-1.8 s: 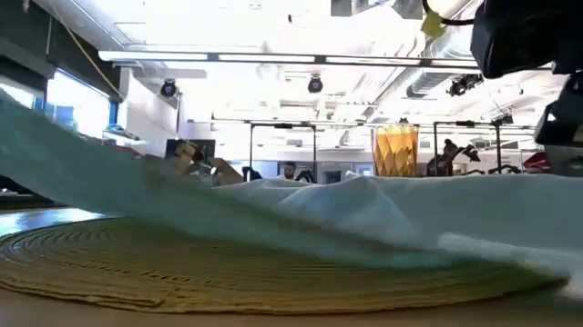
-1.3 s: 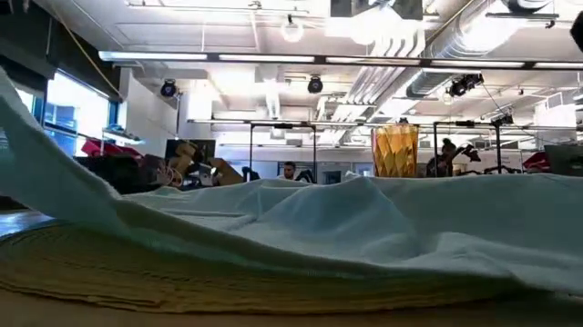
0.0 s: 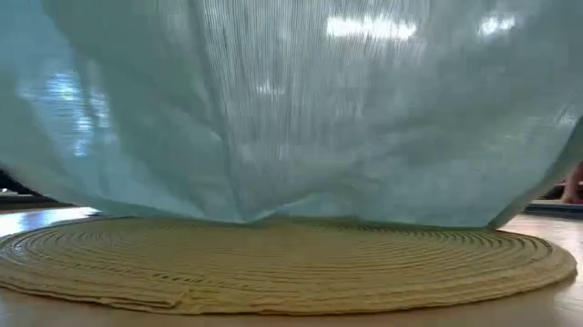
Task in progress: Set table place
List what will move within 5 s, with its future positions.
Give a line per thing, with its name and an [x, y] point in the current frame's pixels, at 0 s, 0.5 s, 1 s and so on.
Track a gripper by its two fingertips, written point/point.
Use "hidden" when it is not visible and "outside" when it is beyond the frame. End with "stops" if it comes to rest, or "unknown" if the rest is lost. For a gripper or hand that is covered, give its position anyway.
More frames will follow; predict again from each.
light teal cloth napkin: [290, 109] [288, 109] [284, 125] [284, 194] [281, 203] [279, 217] [284, 223] stops
round woven tan placemat: [281, 263] [290, 271] stops
left gripper: outside outside outside [110, 120]/[117, 120] [119, 126]/[127, 125] [101, 163]/[105, 161] [105, 147]/[94, 141] [39, 103]/[25, 94] outside outside outside
right gripper: outside outside [508, 44]/[517, 44] [431, 127]/[436, 124] [417, 153]/[424, 151] [420, 165]/[427, 160] [439, 174]/[443, 168] [519, 196]/[503, 191] [563, 203]/[541, 191] [527, 170]/[505, 149] [337, 69]/[329, 25]

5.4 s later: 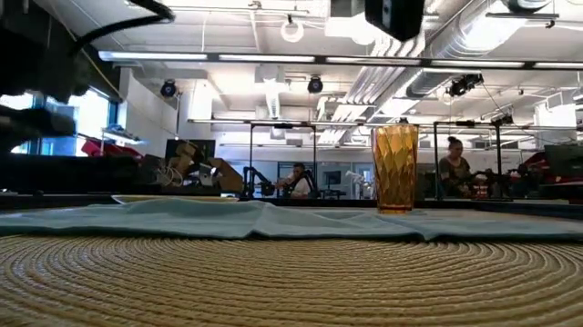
light teal cloth napkin: [284, 223] [236, 210] [187, 198] [178, 197] [178, 196] [177, 196] [172, 195] [181, 183] [212, 160] [243, 137] [271, 126]
left gripper: outside outside [20, 57]/[30, 55] [11, 66]/[20, 62] [25, 67]/[34, 64] [28, 59]/[39, 56] [5, 56]/[15, 52] [20, 72]/[28, 70] [65, 74]/[65, 80] [110, 76]/[102, 90] [156, 94]/[111, 114]
right gripper: outside outside [84, 55]/[67, 35] [53, 74]/[41, 51] [47, 74]/[39, 50] [57, 89]/[73, 77] [41, 100]/[82, 102] [53, 78]/[71, 76] outside outside outside

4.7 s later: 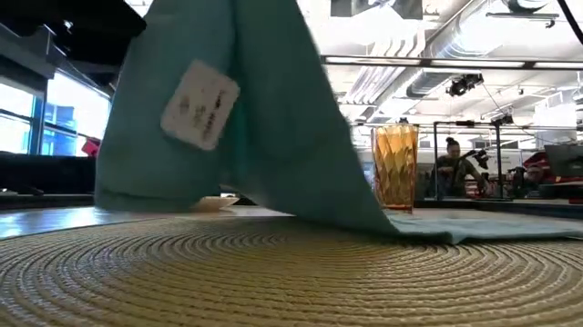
light teal cloth napkin: [255, 127] [282, 126] [312, 114] [339, 102] [282, 102] [284, 98] [285, 104] [284, 113] [287, 152] [287, 182] [285, 194]
left gripper: [128, 77]/[117, 94] [175, 106]/[107, 128] outside outside outside outside outside [197, 13]/[202, 9] [235, 82]/[234, 77] [251, 145]/[249, 141] [246, 156]/[243, 149]
right gripper: outside outside outside outside outside outside outside [399, 6]/[406, 4] [376, 86]/[382, 82] [363, 151]/[368, 147] [363, 163]/[368, 158]

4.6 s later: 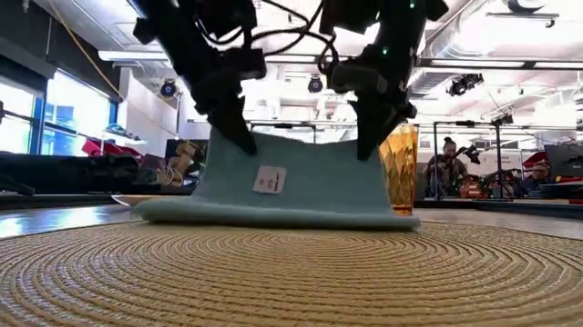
light teal cloth napkin: [287, 187] [284, 196] [282, 205] [280, 213] [280, 213] [278, 212] [285, 212] [292, 213] [287, 208] [295, 182] [301, 178]
left gripper: [252, 155]/[250, 151] [245, 156]/[241, 149] [237, 157]/[233, 147] [227, 166]/[225, 155] [208, 205]/[218, 202] [197, 206]/[207, 203] [201, 202]/[210, 200] [212, 203]/[222, 200] [212, 197]/[220, 193] [230, 152]/[235, 149] [220, 149]/[227, 144]
right gripper: [362, 161]/[367, 156] [363, 163]/[369, 158] [365, 166]/[370, 159] [370, 175]/[373, 168] [386, 209]/[378, 204] [387, 208]/[379, 204] [382, 205]/[376, 202] [383, 207]/[377, 203] [381, 198]/[376, 193] [376, 162]/[377, 157] [383, 160]/[384, 155]

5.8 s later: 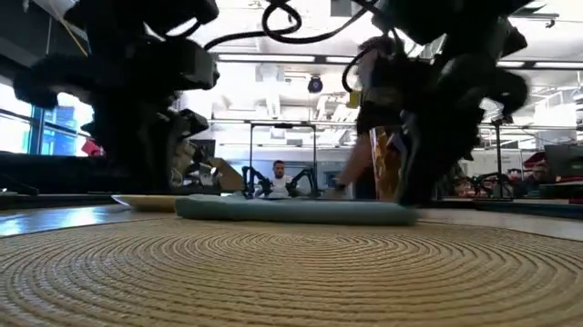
light teal cloth napkin: [293, 211] [293, 211] [293, 211] [317, 211] [342, 206] [331, 189] [218, 194] [105, 199] [57, 203] [52, 206] [49, 207]
round woven tan placemat: [291, 272] [291, 272] [291, 272] [298, 272] [303, 272] stops
left gripper: [155, 211]/[168, 202] [180, 171]/[202, 165] [174, 216]/[207, 200] [203, 211]/[231, 200] [244, 179]/[259, 180] [253, 133]/[265, 130] [168, 150]/[177, 147] [82, 168]/[90, 164] [39, 186]/[48, 180] [24, 205]/[36, 195] [18, 197]/[29, 187]
right gripper: [407, 207]/[399, 201] [399, 142]/[401, 135] [376, 134]/[374, 129] [378, 134]/[376, 129] [383, 134]/[381, 129] [397, 129]/[394, 125] [396, 127]/[392, 122] [395, 125]/[390, 120] [395, 124]/[390, 120] [397, 126]/[391, 121] [402, 139]/[397, 134]

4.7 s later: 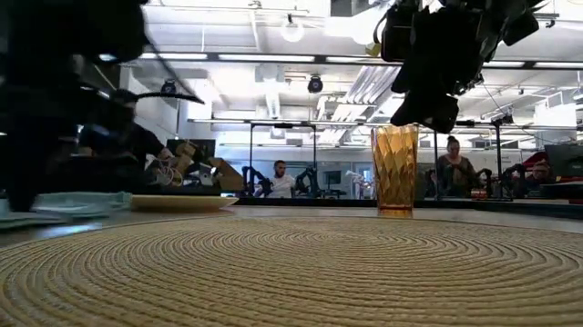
round woven tan placemat: [305, 272] [305, 272] [305, 272] [304, 271] [299, 268] [294, 266] [294, 249] [318, 177] [342, 104] [241, 82] [286, 195]
left gripper: [18, 213]/[31, 202] [17, 187]/[28, 177] [16, 161]/[24, 153] [18, 139]/[24, 132] [31, 130]/[37, 124] [44, 121]/[50, 116] [54, 112]/[61, 107] [55, 102]/[65, 98] [56, 93]/[69, 89] outside outside
right gripper: [397, 126]/[392, 122] [405, 148]/[401, 143] [413, 170]/[409, 164] [420, 188]/[416, 181] outside outside outside outside outside outside [303, 168]/[309, 163]

